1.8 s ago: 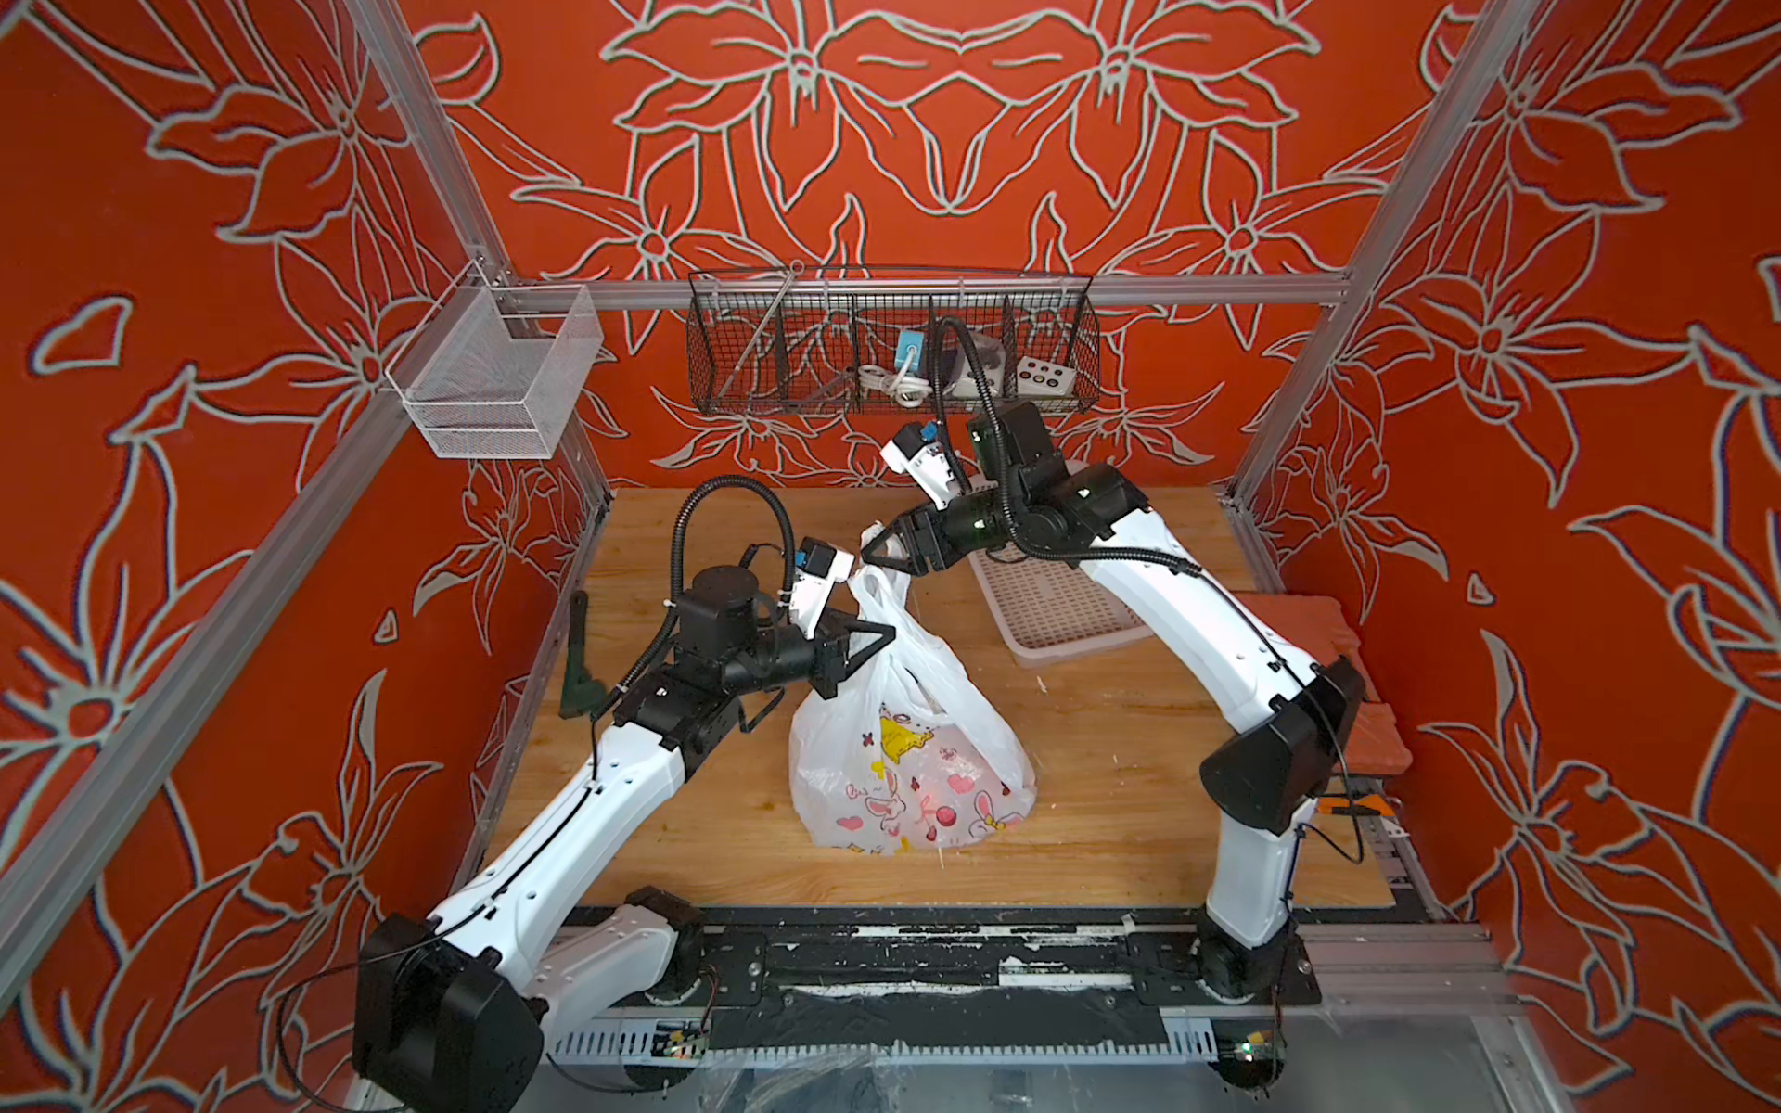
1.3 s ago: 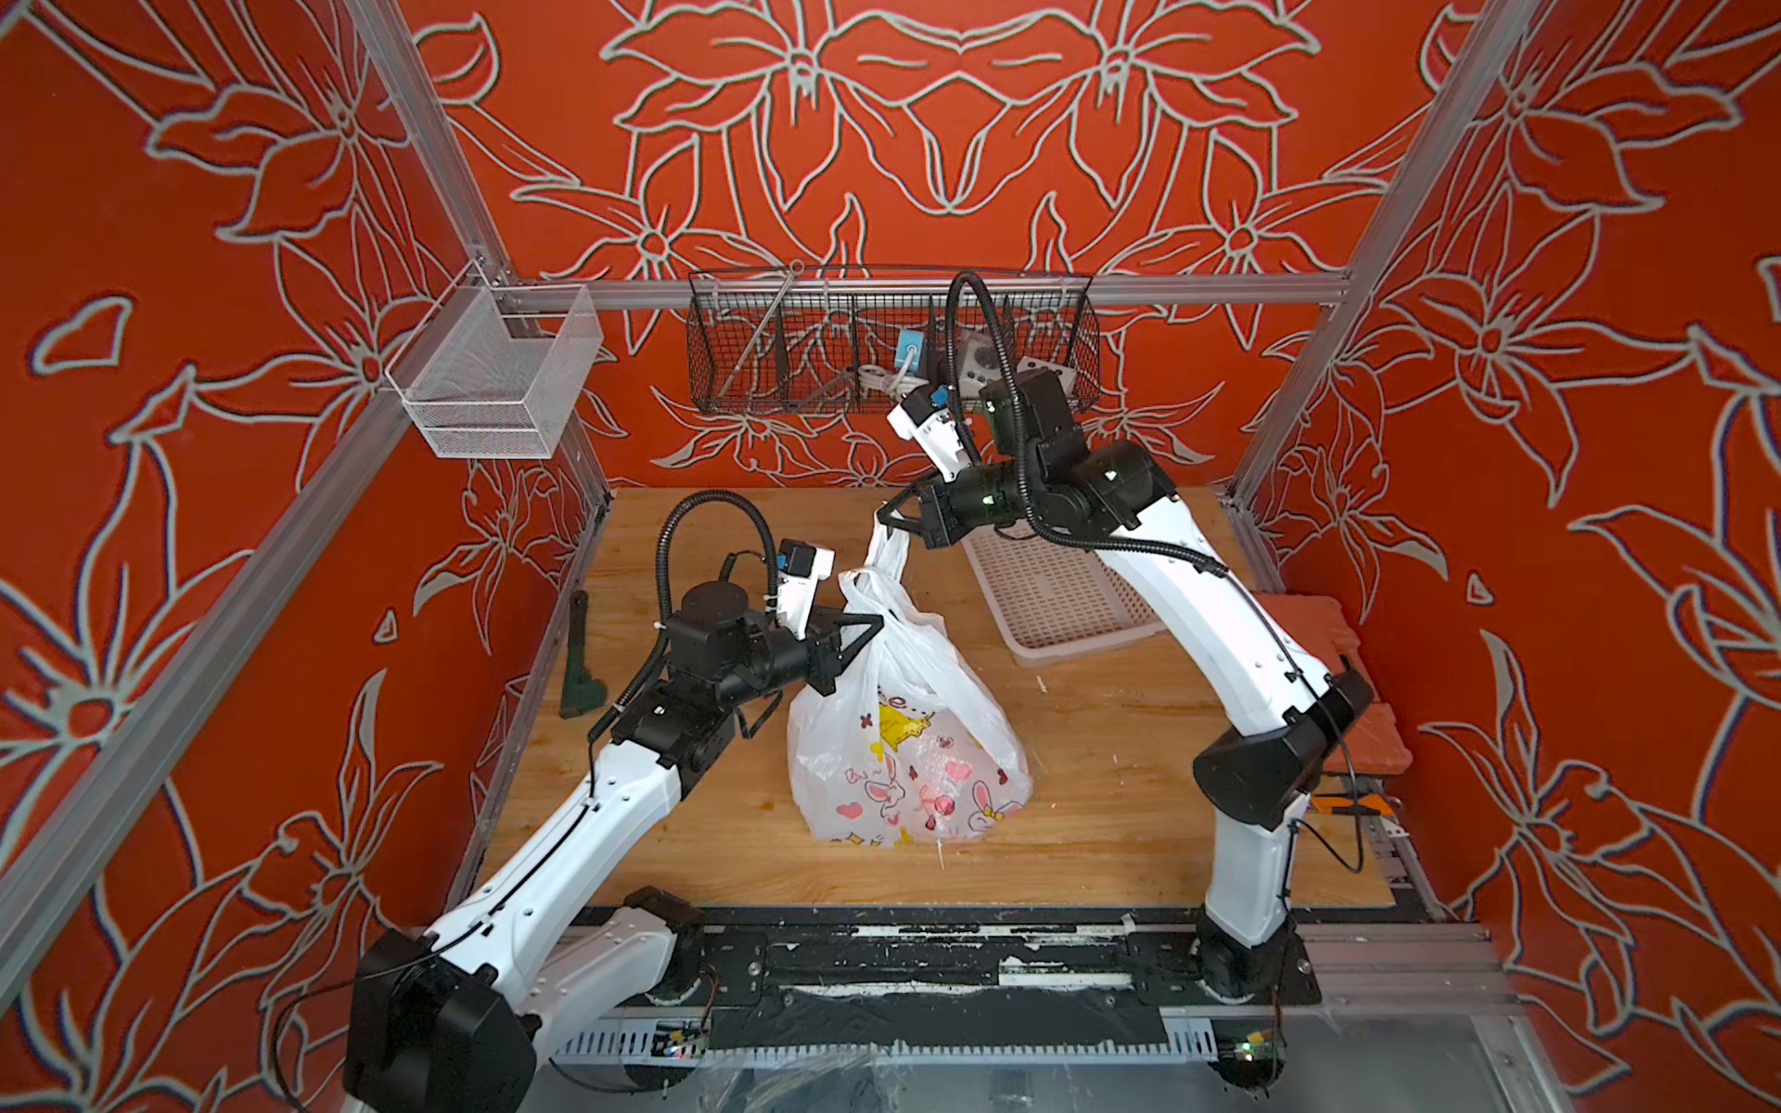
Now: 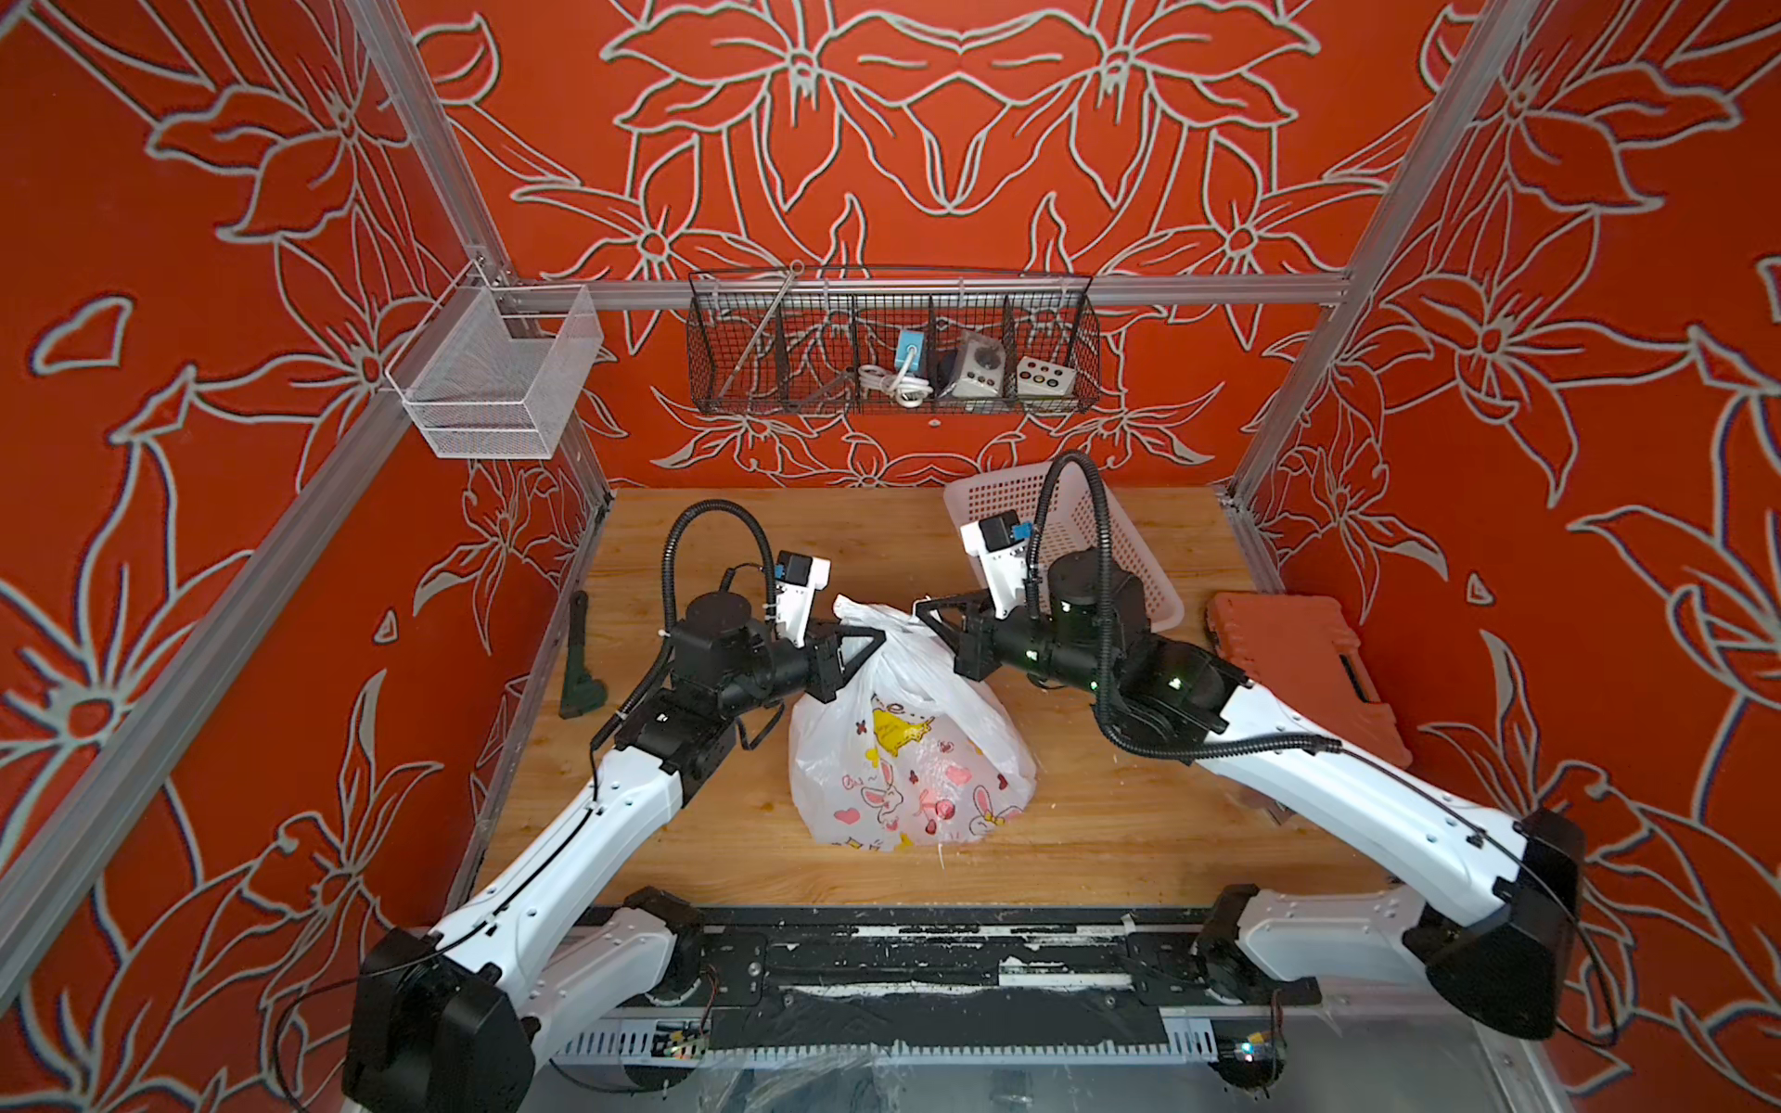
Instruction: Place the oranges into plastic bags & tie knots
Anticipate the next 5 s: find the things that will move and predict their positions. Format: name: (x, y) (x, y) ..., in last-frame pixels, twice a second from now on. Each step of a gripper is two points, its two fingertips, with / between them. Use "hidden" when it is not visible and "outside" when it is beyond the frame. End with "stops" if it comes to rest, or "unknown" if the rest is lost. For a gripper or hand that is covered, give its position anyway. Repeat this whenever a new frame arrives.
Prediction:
robot's left gripper: (877, 633)/(883, 636) (881, 639)/(882, 640) (867, 655)/(881, 662) (865, 664)/(888, 675) (869, 663)/(893, 674) (873, 663)/(896, 667) (881, 663)/(882, 663) stops
robot's right gripper: (916, 610)/(917, 609) (905, 670)/(906, 670) (899, 659)/(900, 658) (896, 661)/(898, 660) (892, 669)/(893, 668) (900, 677)/(902, 676) (894, 689)/(906, 682) (924, 656)/(960, 616) (890, 688)/(904, 633) (916, 690)/(929, 630) (889, 673)/(902, 622)

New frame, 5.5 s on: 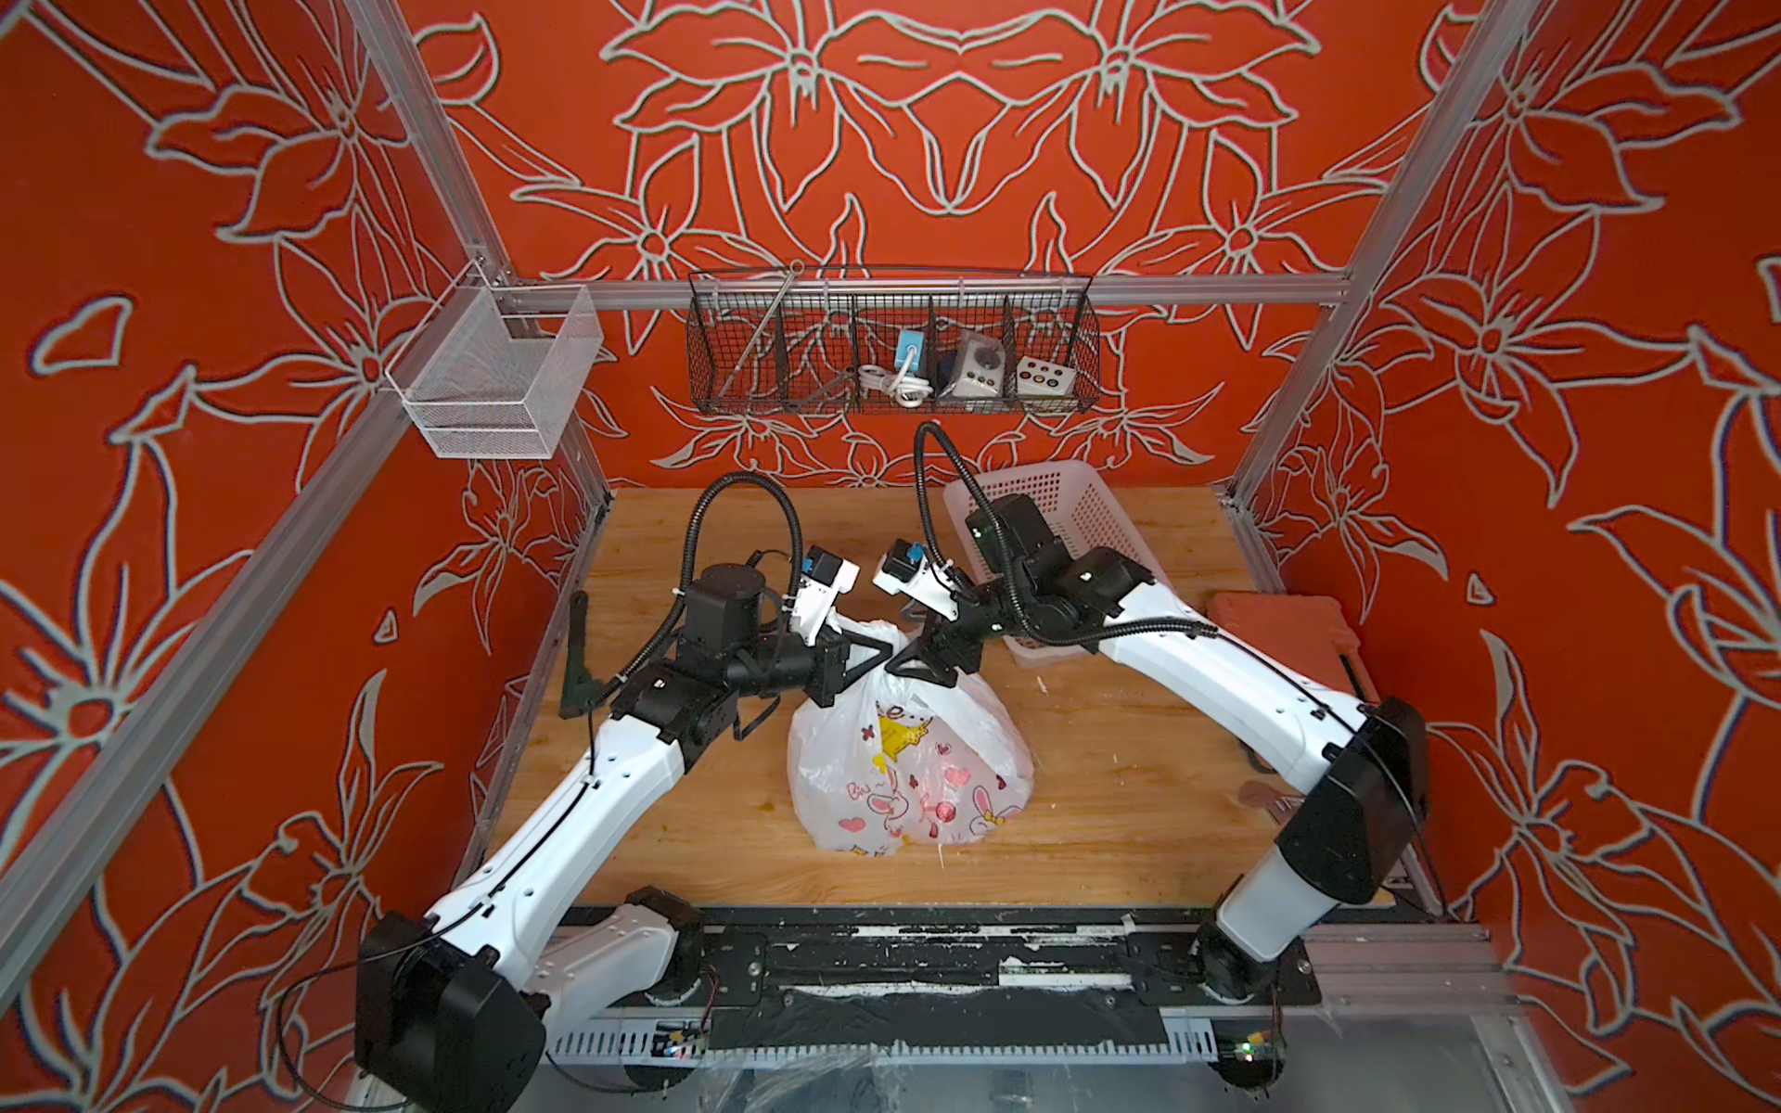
white printed plastic bag: (907, 754) (902, 751) (899, 751) (878, 745) (857, 740) stops
robot's left gripper: (890, 651)/(891, 652) (888, 647)/(889, 647) (887, 646)/(889, 647) (890, 637)/(891, 638) (890, 632)/(892, 632) (891, 666)/(901, 667) (864, 711)/(892, 714) (844, 716)/(878, 720) (803, 662)/(842, 664) (814, 635)/(838, 624) (846, 642)/(861, 625)
robot's right gripper: (888, 668)/(902, 618) (883, 652)/(900, 604) (874, 653)/(893, 603) (867, 641)/(895, 589) (836, 619)/(837, 616) (838, 640)/(839, 639) (826, 628)/(826, 627) stops

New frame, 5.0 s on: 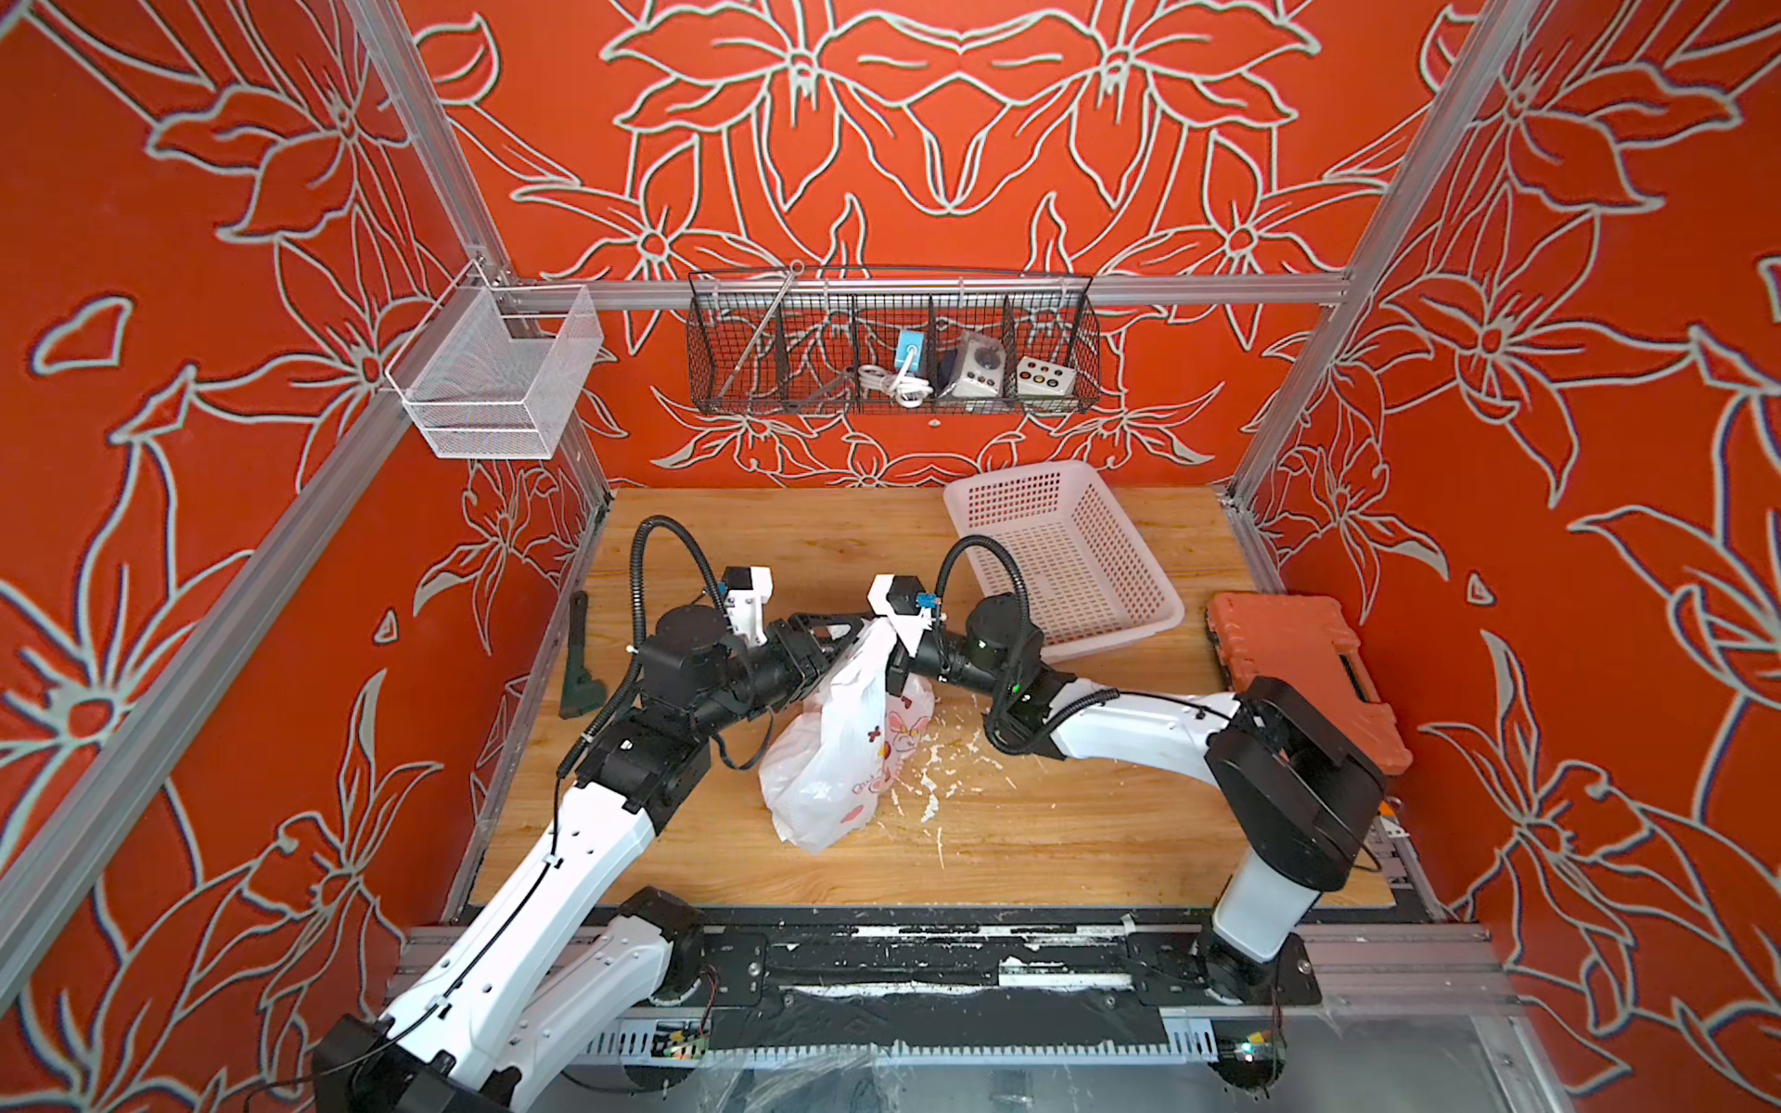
white printed plastic bag: (843, 737) (842, 740) (839, 740) (838, 739) (838, 738) (839, 737) (843, 736) (849, 732) (882, 757) stops
robot's left gripper: (845, 640)/(860, 623) (844, 635)/(849, 625) (844, 631)/(845, 630) (841, 620)/(842, 618) (840, 611)/(841, 609) (840, 610)/(841, 609) (832, 589)/(833, 588) (798, 555)/(799, 554) (772, 524)/(773, 523) (731, 596)/(768, 576) (711, 675)/(761, 671)
robot's right gripper: (828, 625)/(828, 623) (825, 631)/(825, 629) (836, 631)/(857, 592) (918, 695)/(943, 660) (866, 690)/(889, 688) (844, 684)/(848, 686) (888, 700)/(889, 700) (933, 749)/(934, 748) (1028, 844)/(1034, 842) (1105, 705)/(1163, 707) (1164, 675)/(1241, 680)

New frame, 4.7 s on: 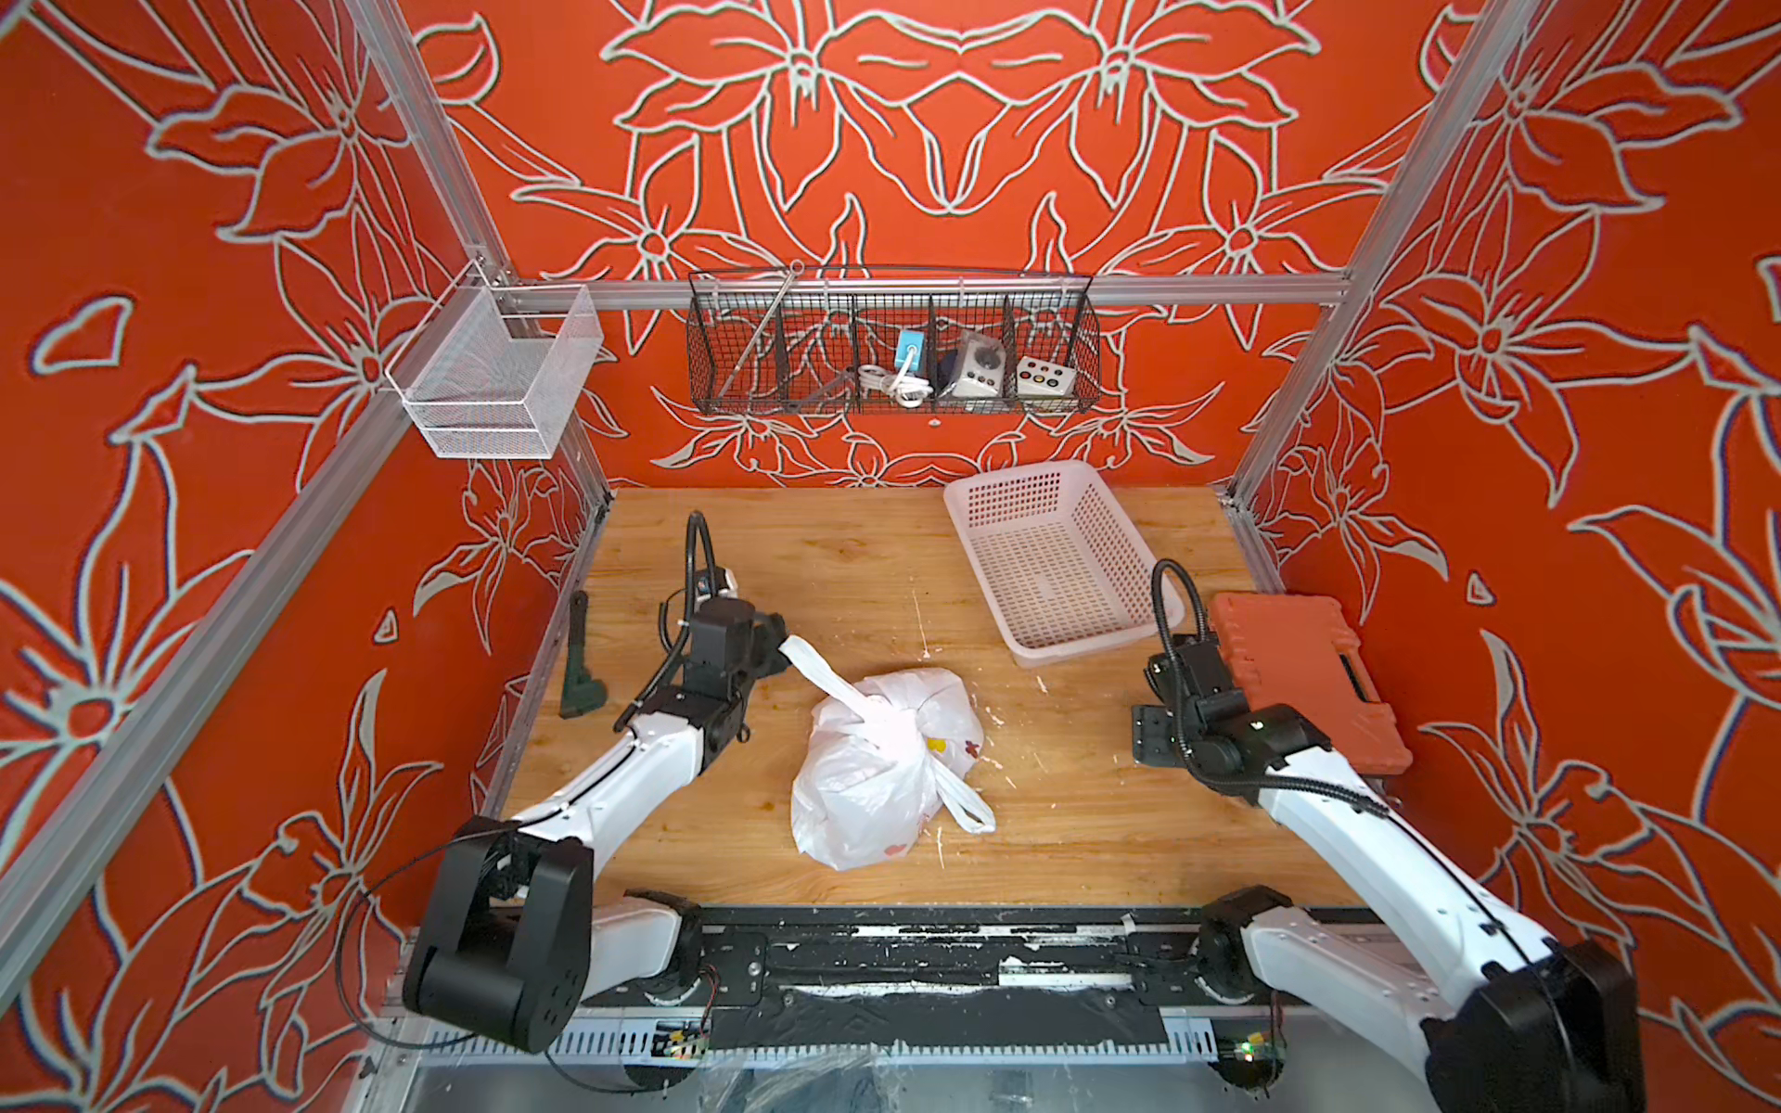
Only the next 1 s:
robot's left gripper: (733, 631)/(777, 618) (718, 664)/(767, 664) (700, 664)/(758, 664)
robot's right gripper: (1145, 728)/(1205, 732) (1153, 679)/(1224, 680) (1139, 640)/(1210, 641)

